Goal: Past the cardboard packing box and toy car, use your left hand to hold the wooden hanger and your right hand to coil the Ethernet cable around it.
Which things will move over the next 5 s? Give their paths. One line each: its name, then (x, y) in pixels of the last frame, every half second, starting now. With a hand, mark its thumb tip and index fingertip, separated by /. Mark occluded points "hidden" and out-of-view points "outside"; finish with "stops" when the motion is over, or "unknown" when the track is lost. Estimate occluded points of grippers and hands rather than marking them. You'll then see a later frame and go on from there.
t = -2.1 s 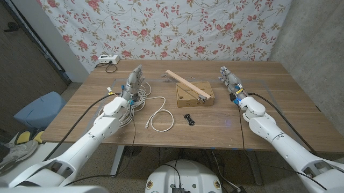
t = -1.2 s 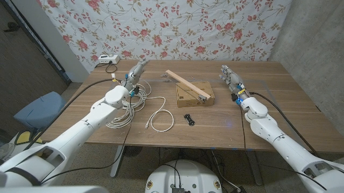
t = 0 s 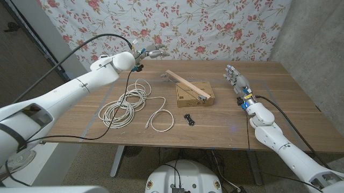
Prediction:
left hand: (161, 54)/(169, 55) (165, 53)/(172, 58) (168, 56)/(171, 62) (169, 59)/(172, 66) (170, 64)/(172, 71) (172, 74)/(175, 70) (174, 78)/(178, 72) (176, 81)/(181, 75) (178, 81)/(184, 76) stops
right hand: (224, 76)/(227, 67) (225, 77)/(229, 68) (226, 77)/(230, 69) (227, 77)/(230, 69) (227, 78)/(230, 69) (228, 78)/(231, 70) (228, 78)/(231, 70) stops

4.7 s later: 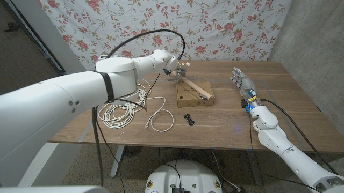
wooden clip hanger: (189, 84) (191, 82) (180, 79) (184, 74) (187, 69) (183, 60) (179, 54) (176, 50) stops
left hand: (179, 82)/(184, 77) (180, 82)/(183, 77) (167, 81)/(170, 75) (171, 75)/(175, 69) (172, 69)/(176, 63) (168, 62)/(172, 57) (164, 58)/(168, 53) (162, 56)/(165, 50) stops
right hand: (231, 78)/(233, 70) (231, 78)/(234, 70) (230, 78)/(232, 70) (225, 79)/(225, 69) (218, 78)/(217, 70) (212, 79)/(211, 73) (204, 83)/(203, 76) (195, 87)/(192, 80) (185, 93)/(180, 85) (177, 98)/(170, 90) (171, 103)/(162, 95)

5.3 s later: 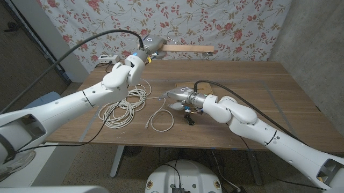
right hand: (168, 106)/(160, 99) (167, 110)/(157, 104) (167, 112)/(157, 108) (166, 114)/(155, 109) (163, 114)/(150, 106) (160, 114)/(148, 105) (159, 112)/(148, 107) (158, 110)/(153, 109) (162, 100)/(157, 98) (170, 90)/(165, 87) (181, 78)/(176, 75)

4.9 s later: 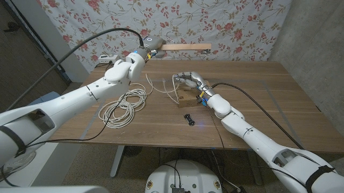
wooden clip hanger: (174, 48) (176, 46) (176, 44) (177, 45) (178, 46) (181, 48) (187, 51) (190, 54) (189, 55) (186, 54) (183, 50)
white Ethernet cable: (133, 103) (136, 102) (137, 101) (139, 100) (140, 99) (140, 98) stops
left hand: (162, 54)/(164, 48) (164, 52)/(166, 46) (164, 51)/(166, 44) (165, 52)/(166, 45) (166, 52)/(168, 46) (168, 54)/(171, 47) (173, 56)/(177, 50) (176, 58)/(180, 52) (175, 60)/(178, 53) (174, 59)/(176, 52) (172, 56)/(173, 48)
right hand: (178, 80)/(174, 77) (194, 68)/(191, 63) (206, 59)/(203, 54) (215, 51)/(213, 45) (224, 41)/(224, 35) (224, 31)/(224, 24) (217, 23)/(217, 17) (216, 17)/(216, 11) (220, 16)/(220, 10) (224, 18)/(224, 12) (227, 24)/(226, 18)

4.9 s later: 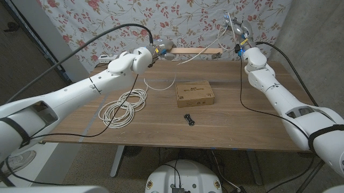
wooden clip hanger: (183, 52) (183, 45) (183, 39) (183, 38) (182, 38) (181, 36) (182, 37) (183, 38) (184, 40) (186, 43) (187, 44)
left hand: (172, 57)/(174, 49) (171, 52)/(172, 43) (170, 47)/(171, 38) (170, 46)/(171, 37) (170, 46)/(172, 37) (170, 43)/(170, 35) (170, 44)/(171, 35) (171, 45)/(172, 36) (173, 46)/(173, 38) (174, 48)/(175, 40) (176, 49)/(177, 41)
right hand: (226, 21)/(226, 16) (227, 30)/(226, 24) (227, 40)/(224, 34) (224, 51)/(221, 46) (220, 62)/(217, 57) (215, 70)/(213, 65) (217, 71)/(214, 67) (216, 68)/(213, 64) (214, 64)/(210, 60) (210, 54)/(207, 50) (206, 43)/(204, 39)

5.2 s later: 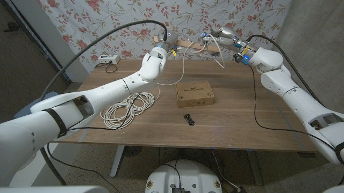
wooden clip hanger: (188, 45) (188, 46) (189, 48) (188, 47) (188, 46) (187, 44) (187, 41) (187, 39) (186, 37) stops
left hand: (176, 50)/(178, 42) (177, 51)/(178, 43) (177, 52)/(178, 44) (177, 53)/(178, 44) (177, 52)/(178, 43) (177, 51)/(177, 41) (176, 49)/(177, 39) (176, 48)/(176, 37) (175, 47)/(176, 36) stops
right hand: (205, 39)/(202, 35) (208, 25)/(206, 20) (213, 13)/(212, 8) (218, 11)/(217, 6) (219, 15)/(218, 10) (216, 24)/(214, 19) (214, 36)/(212, 31) (214, 48)/(211, 43) (213, 58)/(211, 53) (214, 64)/(212, 58) (217, 67)/(216, 61)

